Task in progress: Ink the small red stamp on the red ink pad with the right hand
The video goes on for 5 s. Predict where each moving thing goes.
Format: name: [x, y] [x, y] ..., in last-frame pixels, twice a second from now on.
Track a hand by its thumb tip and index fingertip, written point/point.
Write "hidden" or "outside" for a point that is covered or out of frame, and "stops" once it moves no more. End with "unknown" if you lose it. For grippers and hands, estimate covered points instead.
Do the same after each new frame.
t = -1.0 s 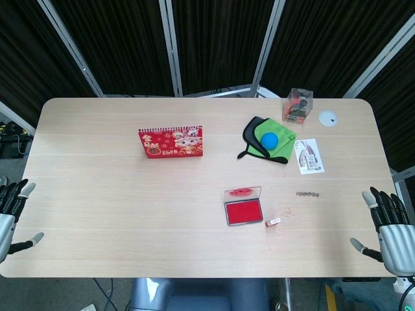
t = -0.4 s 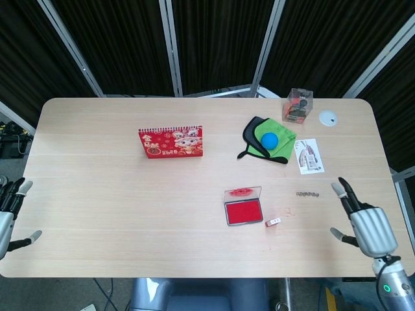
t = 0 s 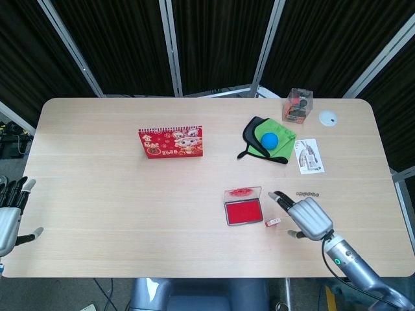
small red and white stamp: [273, 222] [273, 222] [273, 222] [273, 222] [272, 220] [259, 209] [245, 209] [243, 212] [245, 212] [249, 209] [267, 200]
right robot hand: [289, 231]/[269, 193] [278, 231]/[265, 209] [276, 228]/[265, 213] [276, 226]/[268, 215] [275, 223]/[268, 212] [263, 212]/[256, 201] [248, 213]/[240, 202] [246, 215]/[236, 204] [247, 216]/[238, 205] [251, 213]/[242, 202] [269, 203]/[263, 192]

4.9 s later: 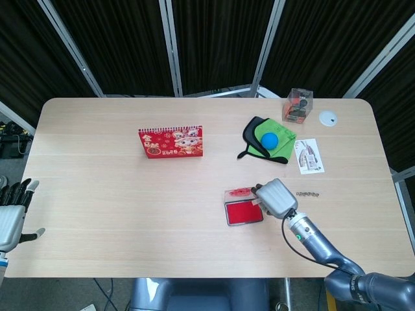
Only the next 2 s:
small red and white stamp: [258, 201] [291, 198] [290, 203] stops
right robot hand: [261, 204]/[254, 193] [293, 201]/[288, 190] [292, 207]/[289, 196] [295, 210]/[289, 197] [294, 211]/[289, 195]

